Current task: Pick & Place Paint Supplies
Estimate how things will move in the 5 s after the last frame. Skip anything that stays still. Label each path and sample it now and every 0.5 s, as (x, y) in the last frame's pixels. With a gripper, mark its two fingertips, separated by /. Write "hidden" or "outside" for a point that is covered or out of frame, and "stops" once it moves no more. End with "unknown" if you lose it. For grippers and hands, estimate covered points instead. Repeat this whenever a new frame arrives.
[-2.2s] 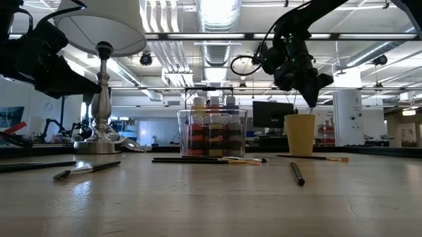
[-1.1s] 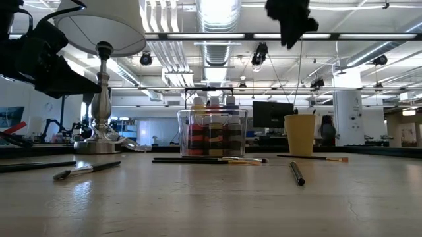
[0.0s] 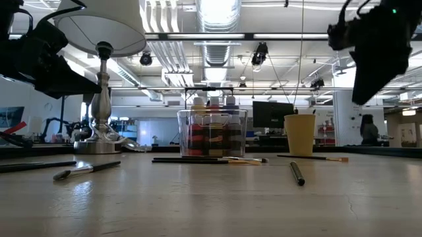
robot's right gripper: (355, 103)/(359, 105) (341, 137)/(347, 138) (350, 151)/(356, 153) (344, 155)/(351, 157) (341, 154)/(347, 155) (337, 167)/(345, 165) (344, 166)/(350, 165) (346, 166)/(349, 165) (347, 164)/(347, 164) (350, 162)/(351, 162) (347, 163)/(352, 162)

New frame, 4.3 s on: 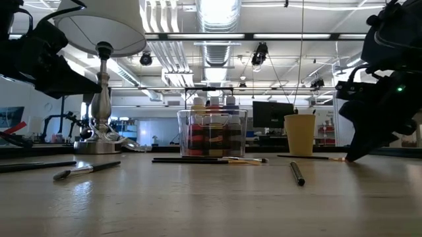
thin black paintbrush with flat orange bristles: (313, 158) (313, 158) (314, 158) (316, 154) (317, 129) (308, 81) (299, 50) (298, 69) (310, 84) (321, 98) (312, 108)
robot's right gripper: (350, 161)/(350, 161) (348, 163)/(353, 162) (348, 163)/(350, 163) (349, 162)/(349, 162) (349, 133)/(349, 133) (340, 64)/(340, 64) (326, 27)/(326, 27) (318, 50)/(318, 50) (328, 63)/(328, 63) (339, 74)/(339, 74) (326, 84)/(327, 84)

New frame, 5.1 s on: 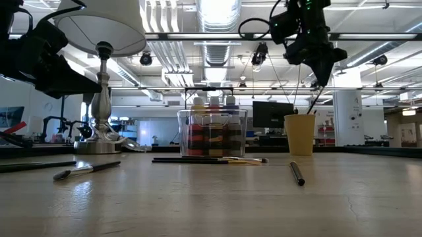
thin black paintbrush with flat orange bristles: (309, 111) (306, 119) (303, 124) (303, 125) (303, 125) (303, 125) (303, 125) (303, 125) (303, 125) (303, 125) hidden
robot's right gripper: (323, 86)/(323, 86) (320, 96)/(320, 96) (314, 99)/(315, 99) (306, 89)/(312, 89) (282, 42)/(287, 45) (293, 17)/(294, 23) (305, 67)/(310, 69) (292, 107)/(306, 112) (279, 110)/(301, 123) (276, 144)/(300, 154) (266, 158)/(291, 165)

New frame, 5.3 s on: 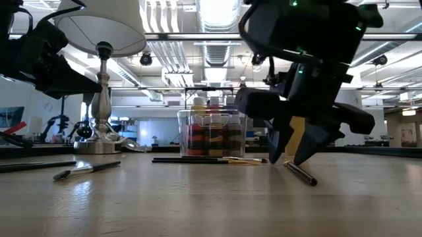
thick black paintbrush with gold ferrule: (301, 173) (302, 173) (361, 155) (354, 106) (320, 62) (295, 47) (270, 32) (267, 49) (274, 70) (283, 85) (287, 99)
robot's right gripper: (276, 168)/(298, 169) (285, 169)/(297, 168) (295, 169)/(296, 169) (309, 112)/(309, 112) (281, 36)/(281, 36) (283, 50)/(283, 50) (235, 3)/(235, 3) (255, 27)/(255, 27) (264, 48)/(264, 48) (272, 63)/(272, 63) (269, 83)/(270, 83)

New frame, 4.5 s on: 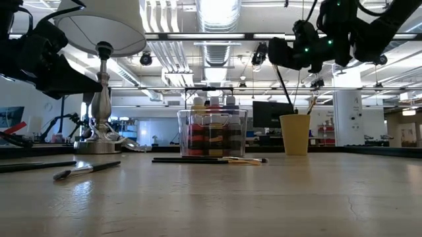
thin black paintbrush with flat orange bristles: (303, 125) (304, 125) (305, 125) (308, 125) (310, 125) stops
thick black paintbrush with gold ferrule: (283, 85) (287, 99) (290, 113) (294, 124) stops
yellow cup: (295, 134) (296, 134) (297, 134) (300, 134) (302, 134) stops
robot's right gripper: (272, 63)/(272, 63) (269, 83)/(270, 83) (277, 94)/(277, 94) (278, 99)/(278, 99) (278, 104)/(279, 105) (269, 96)/(276, 97) (253, 27)/(261, 29) outside (273, 7)/(276, 11) (266, 60)/(269, 64) (255, 94)/(258, 99)

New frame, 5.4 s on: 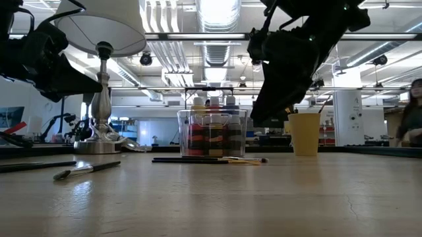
long black paintbrush with gold tip: (206, 162) (206, 162) (206, 162) (206, 162) (208, 142) (214, 93) (232, 38) hidden hidden hidden hidden
robot's right gripper: (253, 118)/(257, 121) (251, 139)/(254, 139) (251, 157)/(254, 155) (253, 166)/(256, 165) (256, 168)/(256, 168) (249, 108)/(249, 108) (286, 15)/(286, 15) outside outside outside (294, 30)/(294, 30)

